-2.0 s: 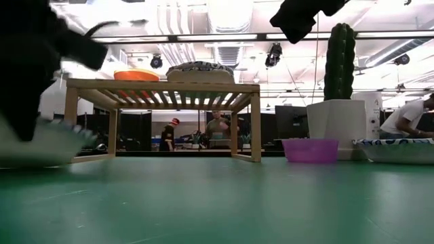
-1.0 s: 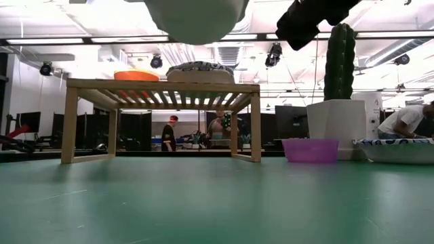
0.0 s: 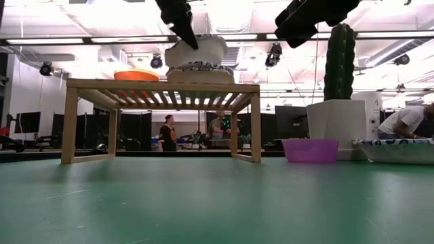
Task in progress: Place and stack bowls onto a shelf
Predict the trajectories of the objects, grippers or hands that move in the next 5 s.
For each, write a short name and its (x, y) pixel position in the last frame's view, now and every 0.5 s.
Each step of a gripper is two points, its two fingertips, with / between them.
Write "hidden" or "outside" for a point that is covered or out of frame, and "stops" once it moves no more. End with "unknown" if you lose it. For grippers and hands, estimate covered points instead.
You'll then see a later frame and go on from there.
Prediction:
patterned paper bowl: (196, 56) (199, 63) (199, 67) stops
purple plastic bowl: (310, 150) (310, 150) (310, 150) (310, 150) (310, 150) (310, 150) (301, 133) (290, 111) (272, 75) (253, 60) (249, 62)
robot's left gripper: (196, 46)/(196, 46) (198, 49)/(197, 50) (186, 29)/(184, 27) (157, 25)/(145, 20) (148, 16)/(140, 8) (148, 9)/outside (149, 13)/(142, 4) (150, 13)/(144, 3) (168, 8)/outside (203, 5)/outside (227, 38)/(207, 19)
robot's right gripper: (287, 23)/(278, 32) (286, 25)/(276, 33) (285, 25)/(276, 33) (276, 42)/(271, 48) (297, 92)/(297, 94) (311, 130)/(311, 128) (306, 151)/(307, 149) (306, 139)/(306, 139) (281, 55)/(281, 55) (278, 25)/(278, 25) (277, 23)/(277, 23)

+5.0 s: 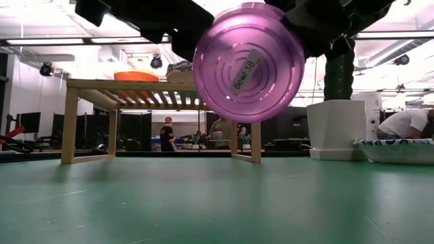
purple plastic bowl: (249, 62) (240, 66) (231, 63) (203, 41) (153, 17) (129, 36) (133, 60) (134, 66) (136, 71) stops
robot's left gripper: (227, 38)/(207, 19) (217, 27)/(216, 26) (215, 27)/(215, 27) (194, 3)/(194, 2) outside (134, 37)/(134, 37) (141, 57)/(141, 57) (145, 62)/(145, 62) (146, 57)/(147, 55) (142, 37)/(143, 32) (145, 26)/(142, 15)
robot's right gripper: (277, 23)/(277, 23) (262, 28)/(255, 34) (260, 15)/(241, 36) outside outside outside outside outside/(254, 1) outside/(254, 1) outside/(254, 3) (263, 50)/(261, 64)

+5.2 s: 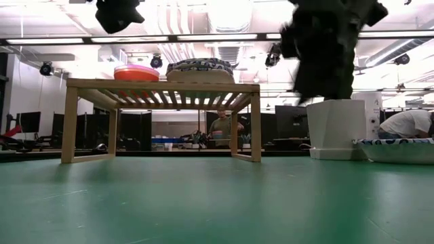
patterned paper bowl: (403, 150) (403, 150) (401, 149) (400, 148) (310, 66) (236, 6) (221, 31) (207, 49) (201, 55) (200, 58) (200, 61)
robot's left gripper: (142, 19)/(138, 6) (145, 21)/(141, 10) (145, 21)/(141, 11) (145, 21)/(141, 11) (145, 21)/(141, 11) (152, 16)/(148, 6) (152, 15)/(149, 5) (152, 15)/(149, 5) (150, 18)/(148, 7) (153, 26)/(151, 15) (119, 30)/(115, 14)
robot's right gripper: (289, 87)/(292, 98) (367, 125)/(377, 123) (363, 140)/(372, 138) (371, 143)/(372, 142) (332, 44)/(331, 45) outside (227, 15)/(227, 15) (211, 40)/(211, 40) (217, 32)/(219, 32) (205, 40)/(205, 40) (205, 31)/(205, 32)

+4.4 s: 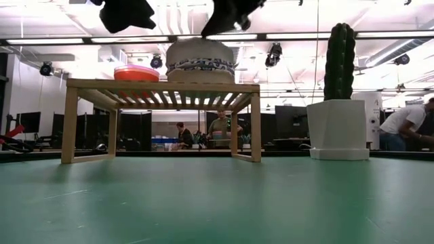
yellow-green plastic bowl: hidden hidden hidden hidden hidden (129, 9) (131, 32) (135, 59) (136, 66) stops
robot's left gripper: (153, 23)/(151, 13) (137, 23)/(134, 9) outside outside outside (107, 3)/(107, 3) (121, 34)/(121, 34) (128, 62)/(128, 62) (126, 61)/(129, 60) (122, 45)/(123, 44) (121, 67)/(122, 66)
robot's right gripper: (208, 32)/(208, 32) (203, 37)/(203, 37) (217, 25)/(217, 25) (230, 44)/(230, 45) (242, 62)/(242, 62) (269, 76)/(269, 76) (269, 52)/(269, 53) (276, 65)/(276, 65) (276, 65)/(276, 65) (269, 59)/(268, 59) (268, 58)/(268, 58)

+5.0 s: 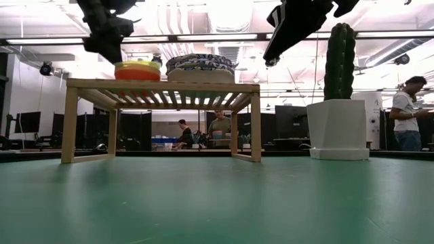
robot's left gripper: (121, 67)/(122, 66) (129, 48)/(129, 47) (138, 39)/(139, 37) (137, 70)/(138, 70) (144, 54)/(145, 54) (122, 16)/(119, 14) (94, 25)/(91, 22) (88, 29)/(86, 26) (90, 45)/(88, 43) (93, 52)/(91, 50) (97, 53)/(95, 51)
robot's right gripper: (268, 58)/(268, 58) (260, 72)/(260, 72) (256, 73)/(256, 73) (255, 72)/(255, 72) (255, 73)/(255, 73) (270, 67)/(270, 67) (299, 50)/(299, 50) (310, 42)/(310, 42) (322, 43)/(322, 43) (346, 27)/(345, 27) (366, 25)/(365, 25)

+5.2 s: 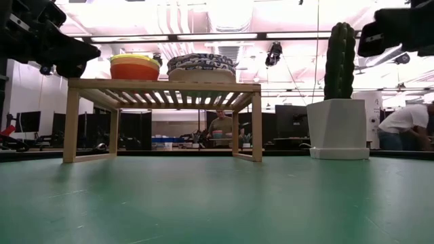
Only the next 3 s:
robot's right gripper: (377, 20)/(377, 20) (349, 62)/(349, 62) (338, 79)/(338, 79) stops

